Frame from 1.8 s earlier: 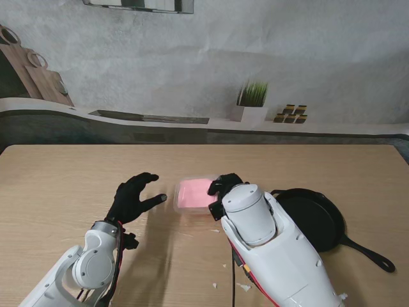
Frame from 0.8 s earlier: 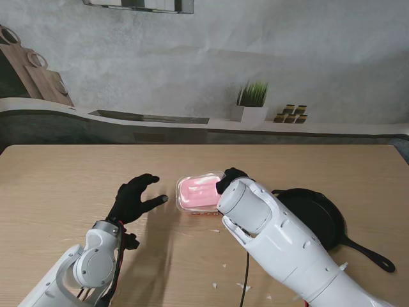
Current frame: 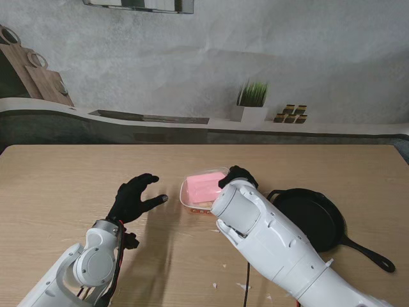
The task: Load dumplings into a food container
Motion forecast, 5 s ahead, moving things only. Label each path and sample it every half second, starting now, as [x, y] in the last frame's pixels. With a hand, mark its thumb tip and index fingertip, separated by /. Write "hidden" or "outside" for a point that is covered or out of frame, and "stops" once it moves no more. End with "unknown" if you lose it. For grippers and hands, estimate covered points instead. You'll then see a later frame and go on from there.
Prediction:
clear lid with pink center: [208, 186] [212, 182] [206, 180] [200, 183] [201, 187] [203, 191] stops
left hand: [166, 198]/[158, 178] [166, 198]/[157, 178] [166, 197]/[157, 177] [165, 196]/[156, 177] [165, 196]/[156, 177] [165, 196]/[156, 177] [165, 198]/[158, 178] [173, 198]/[170, 178] [181, 196]/[179, 177] [187, 192]/[183, 175] [189, 191]/[186, 175]
right hand: [220, 185]/[228, 174] [225, 183]/[229, 172] [216, 181]/[222, 170] [214, 183]/[220, 173] [217, 186]/[223, 177] [217, 185]/[227, 176] [215, 183]/[229, 170] [222, 187]/[227, 171] [225, 193]/[225, 177] [225, 197]/[224, 183] [226, 199]/[224, 185]

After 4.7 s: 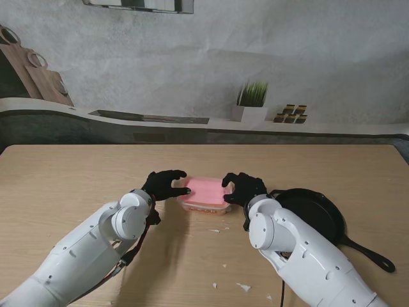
left hand: [189, 191]/[185, 175] [189, 192]/[187, 175] [188, 194]/[187, 176] [187, 195]/[185, 176] [185, 198]/[181, 176] [185, 197]/[180, 177] [183, 200]/[184, 177] [183, 202]/[187, 178] [183, 203]/[190, 178] [177, 205]/[185, 178] [177, 204]/[182, 178]
right hand: [226, 198]/[224, 185] [227, 199]/[224, 185] [228, 201]/[224, 185] [227, 203]/[225, 185] [227, 204]/[226, 184] [224, 205]/[226, 185] stops

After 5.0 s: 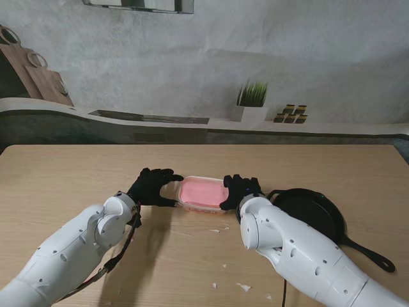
left hand: [177, 204]/[182, 178] [178, 204]/[179, 180] [177, 199]/[180, 175] [181, 199]/[183, 175] [183, 198]/[183, 175] [183, 197]/[183, 175] [183, 197]/[184, 175] [183, 198]/[184, 176] [182, 198]/[183, 174] [177, 189]/[179, 164] [170, 188]/[168, 162]
right hand: [221, 206]/[226, 185] [221, 206]/[225, 185] [221, 206]/[224, 185] [222, 205]/[218, 183] [225, 204]/[229, 180] [226, 203]/[220, 178] [226, 203]/[227, 182] [226, 202]/[227, 183] [226, 201]/[223, 179] [228, 194]/[225, 171] [228, 200]/[226, 176]

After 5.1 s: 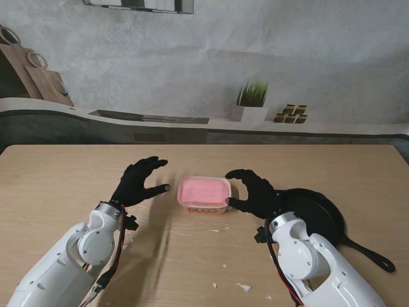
left hand: [169, 187]/[167, 162] [177, 193]/[178, 170] [184, 193]/[186, 173] [185, 196]/[187, 175] [185, 196]/[186, 175] [185, 198]/[184, 177] [183, 201]/[182, 178] [175, 195]/[176, 166] [171, 207]/[169, 176] [170, 227]/[167, 197] [170, 230]/[167, 200]
right hand: [228, 201]/[226, 177] [225, 203]/[224, 178] [225, 203]/[224, 179] [224, 206]/[223, 183] [220, 203]/[217, 184] [223, 198]/[222, 180] [222, 198]/[222, 180] [223, 194]/[220, 172] [230, 208]/[227, 183] [230, 228]/[227, 202] [227, 230]/[224, 204]

